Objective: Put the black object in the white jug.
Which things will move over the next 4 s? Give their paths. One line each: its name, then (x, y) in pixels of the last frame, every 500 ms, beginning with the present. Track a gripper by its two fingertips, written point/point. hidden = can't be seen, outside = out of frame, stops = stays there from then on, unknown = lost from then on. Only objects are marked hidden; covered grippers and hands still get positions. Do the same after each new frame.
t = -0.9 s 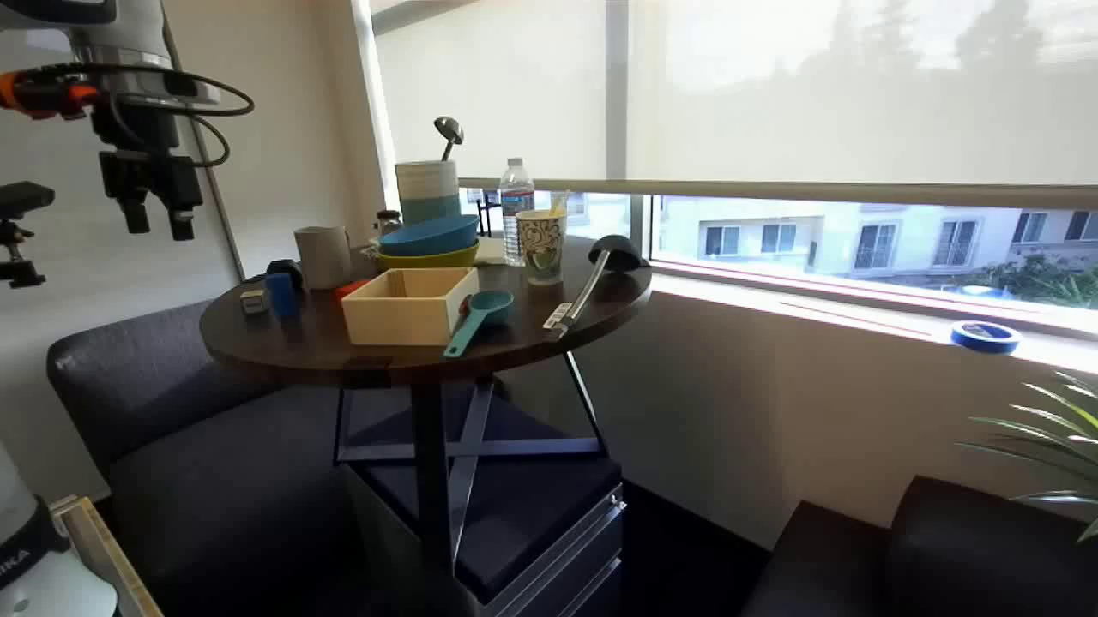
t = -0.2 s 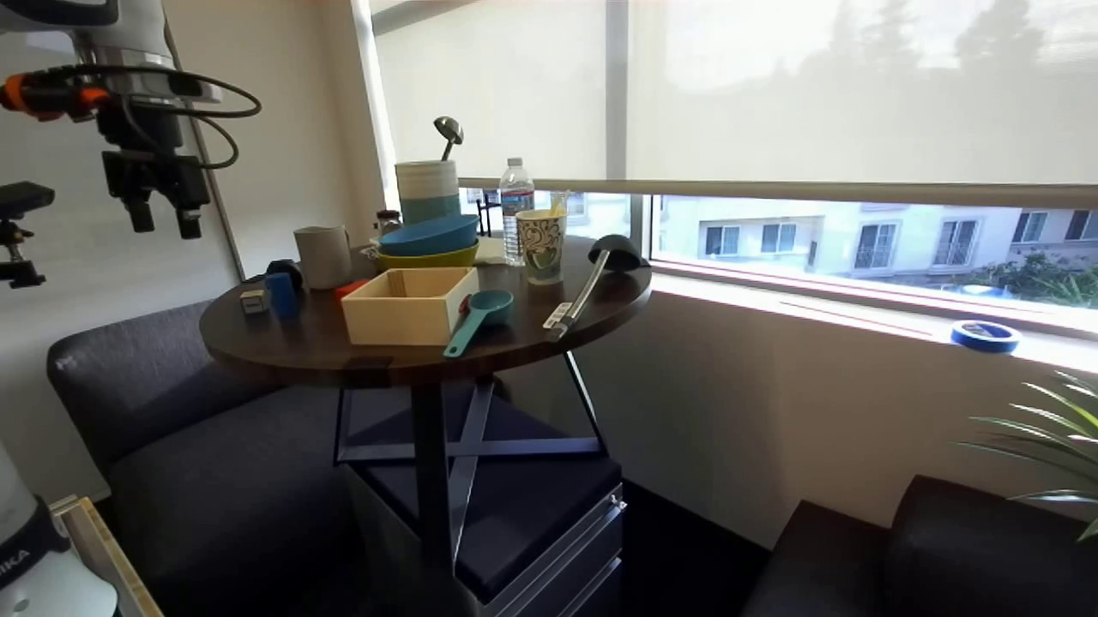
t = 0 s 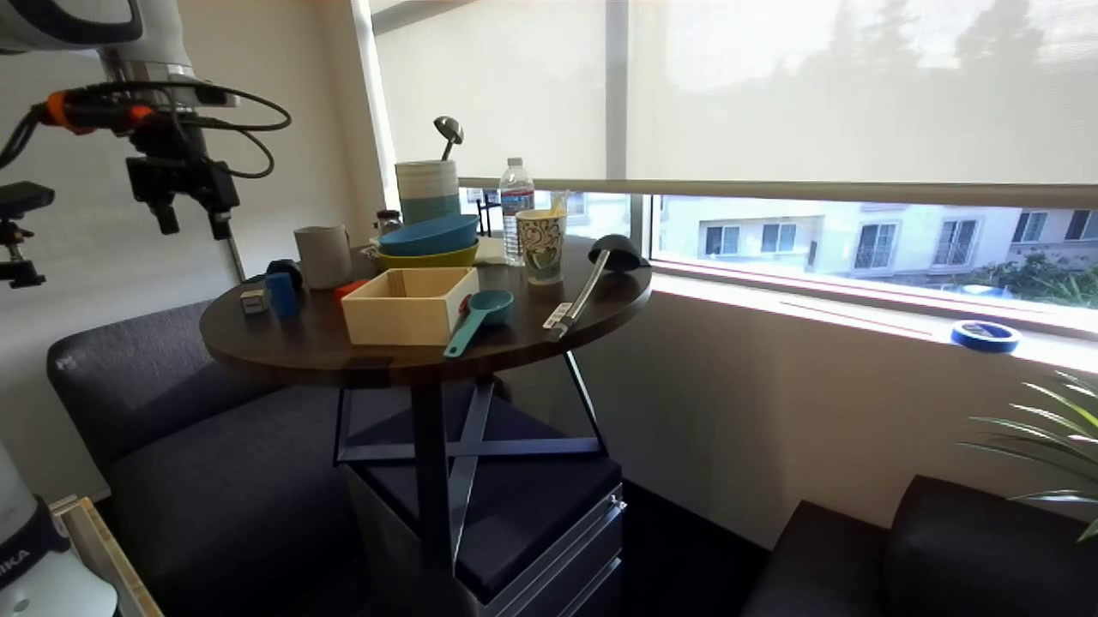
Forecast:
small black object: (283, 276) (283, 276) (283, 276) (283, 276) (279, 268) (259, 235) (277, 199) hidden hidden
robot gripper: (172, 233)/(221, 238) (218, 247)/(261, 253) (250, 259)/(287, 267) (267, 269)/(284, 273) (268, 263)/(279, 267) (249, 229)/(258, 232) (267, 194)/(275, 193) (285, 184)/(297, 182) (286, 187)/(304, 185)

